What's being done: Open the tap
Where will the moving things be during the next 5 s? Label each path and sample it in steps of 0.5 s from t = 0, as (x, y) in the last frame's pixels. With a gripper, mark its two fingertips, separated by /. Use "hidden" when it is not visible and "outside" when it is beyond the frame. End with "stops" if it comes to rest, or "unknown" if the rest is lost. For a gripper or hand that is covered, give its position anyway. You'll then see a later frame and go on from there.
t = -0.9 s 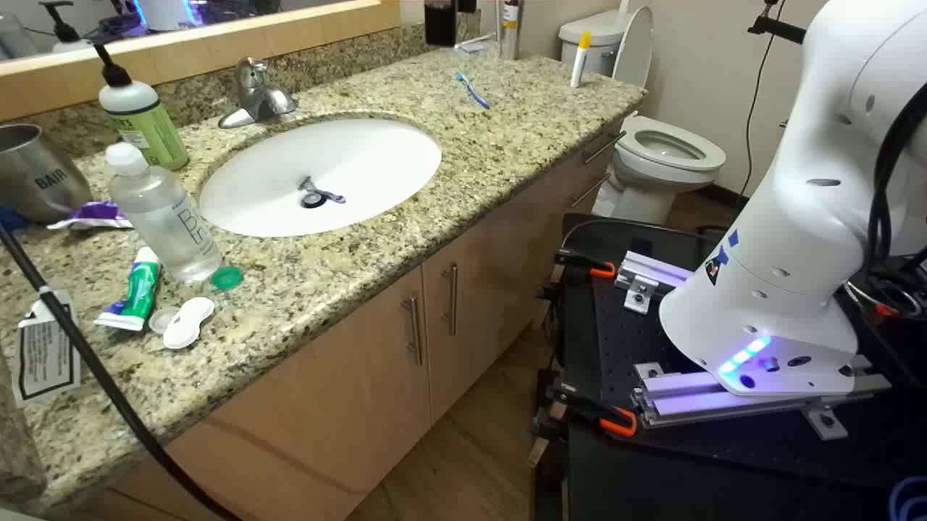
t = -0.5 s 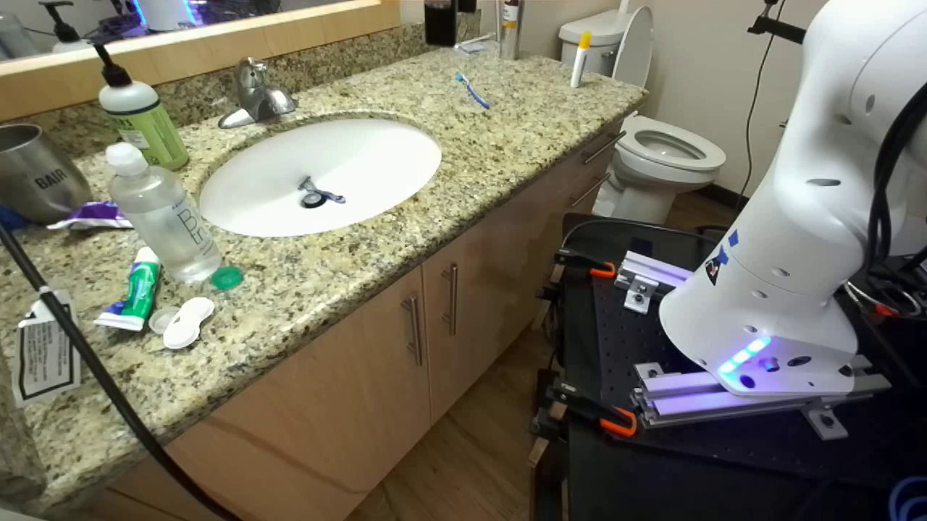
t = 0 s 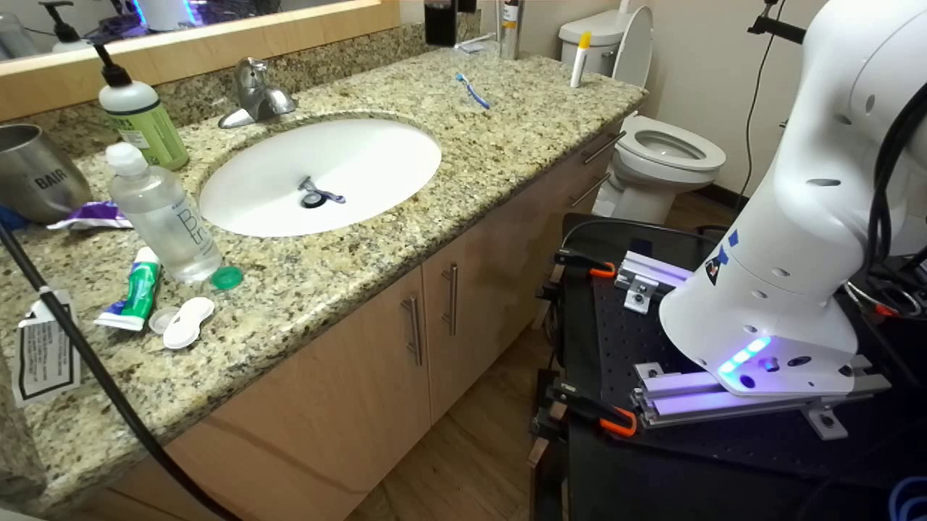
gripper: (458, 7)/(440, 38) outside outside (302, 1)/(252, 15) (302, 24)/(251, 37) (307, 42)/(256, 55) (291, 63)/(241, 75) (282, 53)/(230, 62) (272, 68)/(241, 74) (263, 66)/(247, 68) (255, 54)/(237, 53)

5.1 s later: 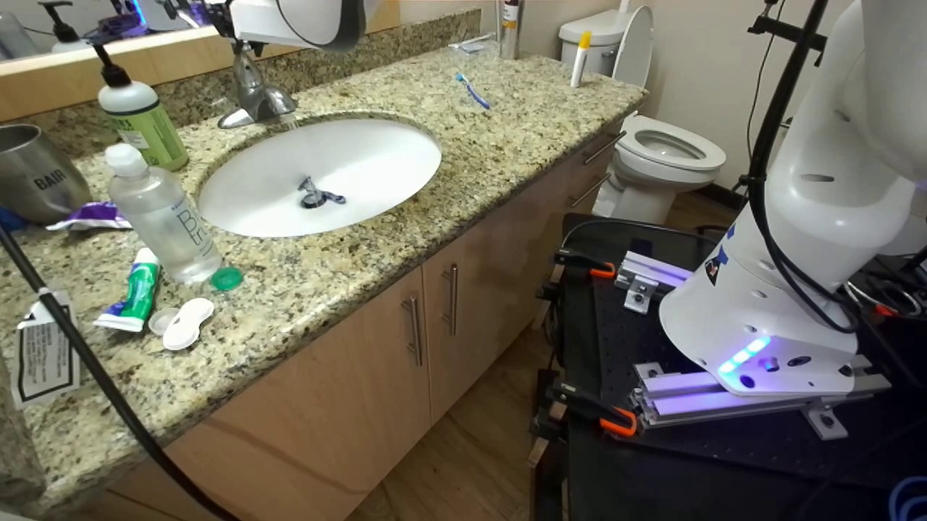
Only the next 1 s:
gripper: (252, 49)/(234, 47) outside outside

